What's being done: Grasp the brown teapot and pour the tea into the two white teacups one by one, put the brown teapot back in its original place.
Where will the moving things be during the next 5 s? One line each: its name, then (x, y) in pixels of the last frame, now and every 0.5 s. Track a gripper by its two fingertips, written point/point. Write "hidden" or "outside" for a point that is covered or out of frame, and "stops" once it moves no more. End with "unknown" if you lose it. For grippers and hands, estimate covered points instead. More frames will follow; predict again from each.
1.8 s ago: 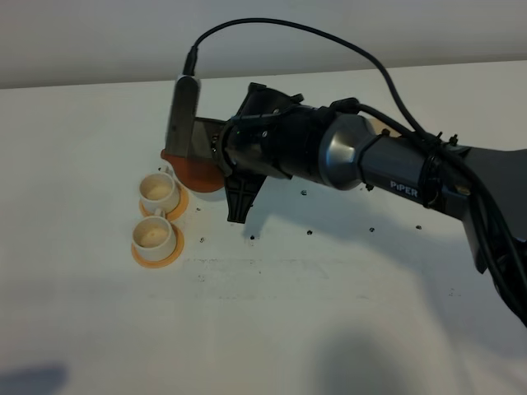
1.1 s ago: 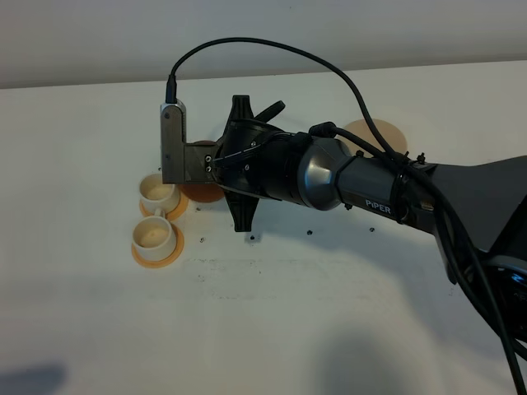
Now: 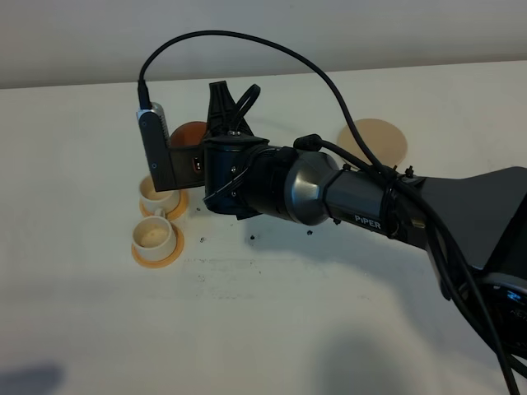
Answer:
brown teapot: (194, 154) (185, 150) (184, 146) (184, 144) (186, 142) (189, 138) (192, 134) stops
black robot gripper: (226, 153)/(223, 143) (219, 150)/(215, 140) (218, 144)/(214, 135) (218, 142)/(213, 133) (219, 140)/(214, 131) (222, 136)/(217, 127) (225, 132)/(220, 123) stops

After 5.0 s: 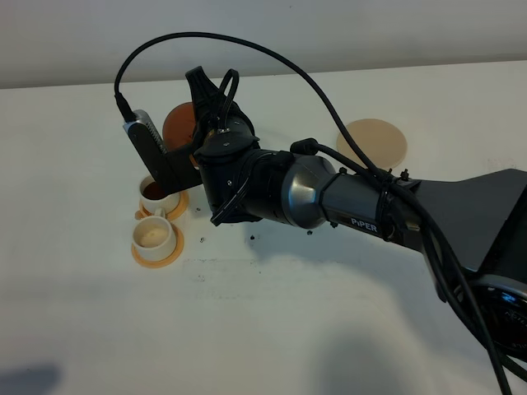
brown teapot: (192, 134) (191, 133) (191, 133) (192, 132) (200, 129) (208, 127) (213, 163) (213, 165) (211, 156) (207, 152) (204, 166)
black robot gripper: (225, 132)/(219, 123) (224, 130)/(218, 121) (224, 129)/(218, 120) (224, 129)/(219, 121) (228, 136)/(230, 128) (232, 144)/(240, 136) (237, 180)/(245, 173) (238, 181)/(245, 174) (236, 172)/(243, 164) (233, 168)/(241, 160) (233, 182)/(240, 173)

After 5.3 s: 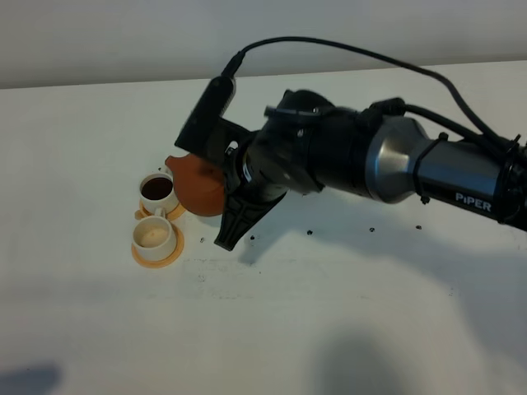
brown teapot: (205, 183) (202, 187) (202, 211) (202, 211) (200, 201) (194, 193) (191, 192) (188, 192) (184, 195) (180, 198) (179, 197)
black robot gripper: (235, 197)/(241, 188) (234, 199)/(239, 189) (237, 218)/(240, 208) (238, 215)/(240, 205) (236, 204)/(237, 194) (232, 195)/(231, 185) (229, 192)/(226, 182) (226, 191)/(222, 181) (221, 192)/(216, 182) (217, 192)/(211, 183) (215, 189)/(208, 180)

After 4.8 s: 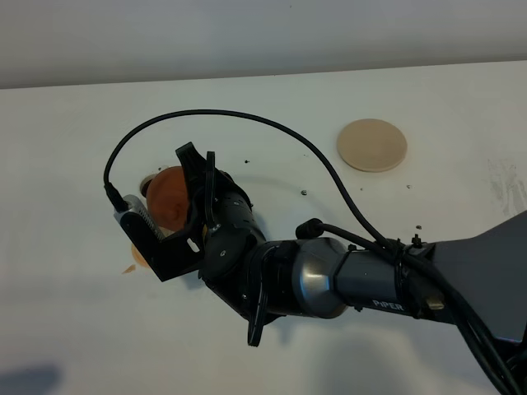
brown teapot: (179, 198) (178, 195) (177, 191) (179, 181) (181, 176) (180, 172) (176, 166) (176, 165) (177, 164) (178, 165) (180, 166)
black robot gripper: (216, 192)/(209, 183) (215, 186)/(208, 177) (213, 180)/(206, 172) (215, 169)/(208, 161) (216, 163)/(208, 155) (214, 158)/(206, 150) (211, 152)/(203, 145) stops

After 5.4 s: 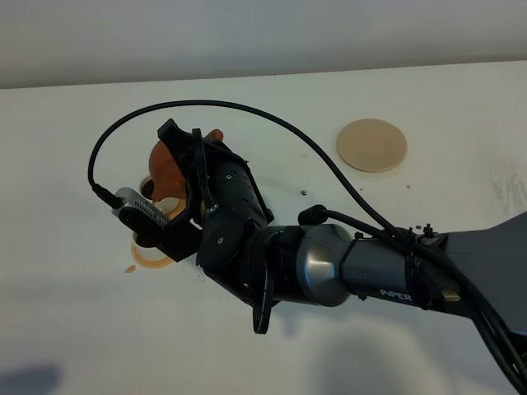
brown teapot: (182, 167) (182, 168) (182, 169) (182, 188) (200, 175) (199, 186) (200, 208) (207, 189) (262, 131) (335, 94) (358, 112)
black robot gripper: (215, 151)/(207, 143) (214, 151)/(206, 144) (215, 153)/(207, 145) (218, 180)/(211, 171) (233, 178)/(233, 168) (230, 197)/(234, 188) (227, 224)/(233, 215) (232, 206)/(239, 198) (284, 153)/(292, 146) (353, 121)/(361, 116) (373, 137)/(382, 132)

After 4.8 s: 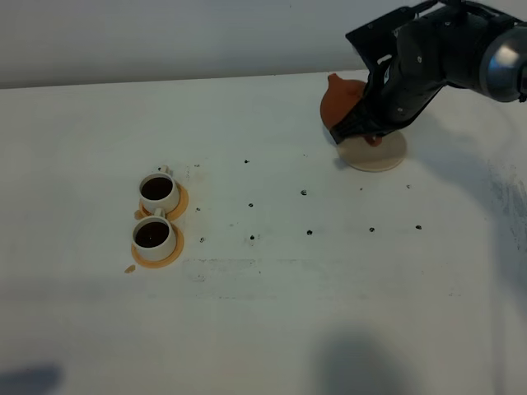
brown teapot: (349, 108) (370, 118) (371, 132) stops
black robot gripper: (366, 134)/(374, 129) (385, 143)/(393, 138) (385, 154)/(394, 150) (396, 122)/(413, 119) (438, 94)/(460, 91) outside outside outside outside outside outside

